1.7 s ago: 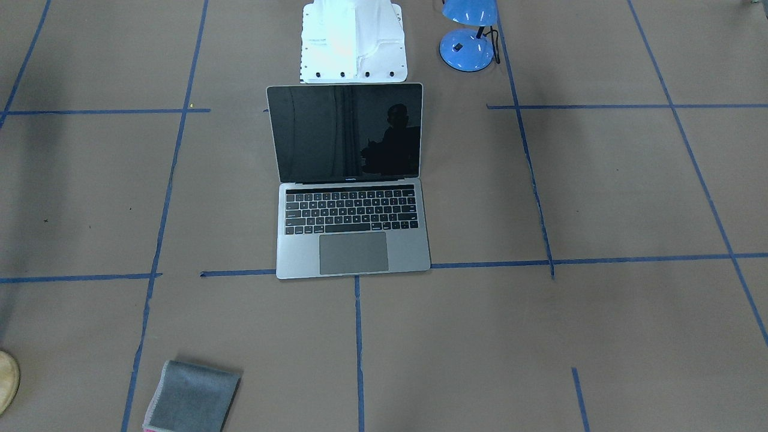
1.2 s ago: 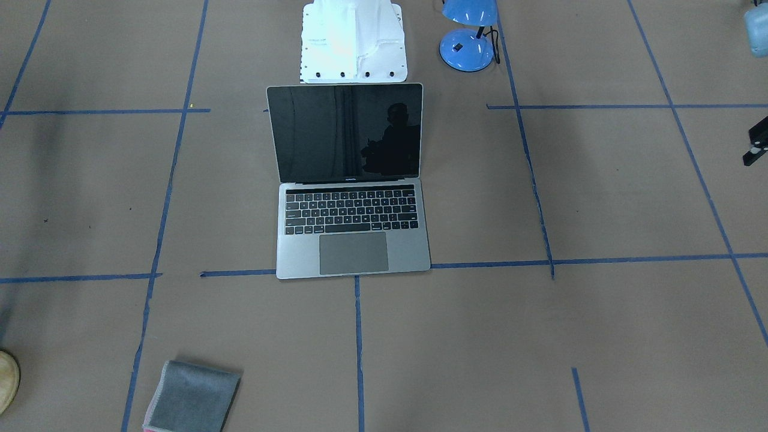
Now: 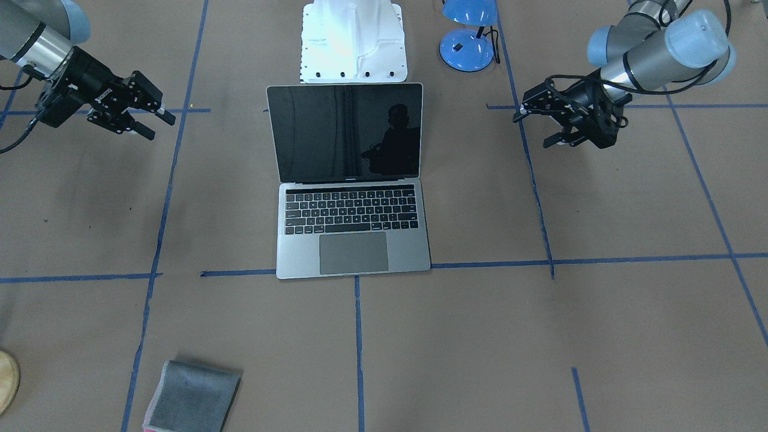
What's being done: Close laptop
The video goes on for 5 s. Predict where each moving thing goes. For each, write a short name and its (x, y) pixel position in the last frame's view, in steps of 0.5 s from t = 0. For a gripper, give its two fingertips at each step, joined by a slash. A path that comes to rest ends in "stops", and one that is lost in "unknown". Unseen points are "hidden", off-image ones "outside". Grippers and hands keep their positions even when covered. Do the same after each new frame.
grey laptop: (349, 180) (349, 180) (349, 180) (349, 180) (349, 180) (349, 180) (349, 180) (348, 181) (348, 184) (349, 191) (350, 204)
robot's left gripper: (543, 144)/(515, 120) (477, 116)/(464, 104) (432, 99)/(432, 99) (418, 99)/(418, 99) (415, 97)/(415, 97) (412, 96)/(411, 95) (410, 96)/(410, 96) (411, 97)/(411, 97) (412, 105)/(412, 105) (419, 116)/(418, 116) (423, 132)/(422, 132)
robot's right gripper: (175, 119)/(151, 137) (204, 108)/(201, 110) (242, 96)/(242, 96) (258, 96)/(258, 96) (264, 98)/(264, 98) (264, 102)/(264, 102) (268, 104)/(268, 104) (279, 100)/(279, 100) (276, 106)/(276, 106) (284, 119)/(284, 119) (282, 138)/(282, 138)

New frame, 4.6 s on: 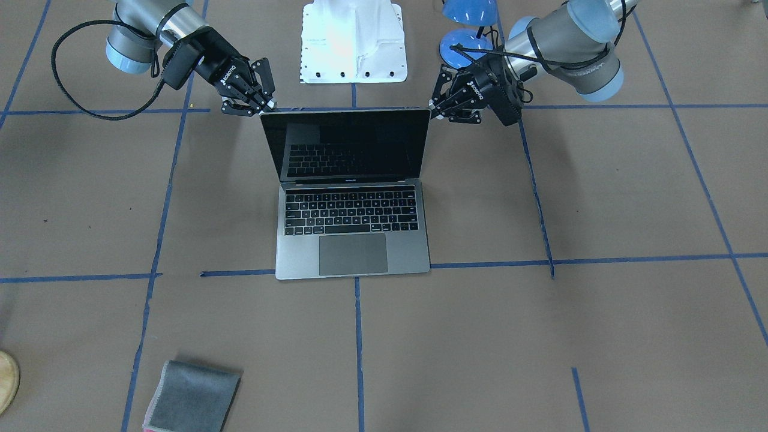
grey laptop: (349, 192) (350, 208) (351, 219) (351, 227) stops
robot's left gripper: (421, 119)/(420, 119) (423, 137)/(423, 137) (420, 162)/(420, 162) (417, 190)/(416, 190) (417, 226)/(417, 226) (422, 243)/(422, 243) (451, 244)/(428, 238) (521, 230)/(482, 227) (648, 222)/(600, 212) outside/(745, 185) outside
robot's right gripper: (284, 122)/(284, 122) (282, 144)/(282, 144) (287, 174)/(287, 174) (290, 215)/(290, 215) (284, 241)/(284, 241) (284, 245)/(284, 245) (261, 250)/(247, 251) (192, 244)/(146, 245) (64, 221)/(1, 230) outside outside

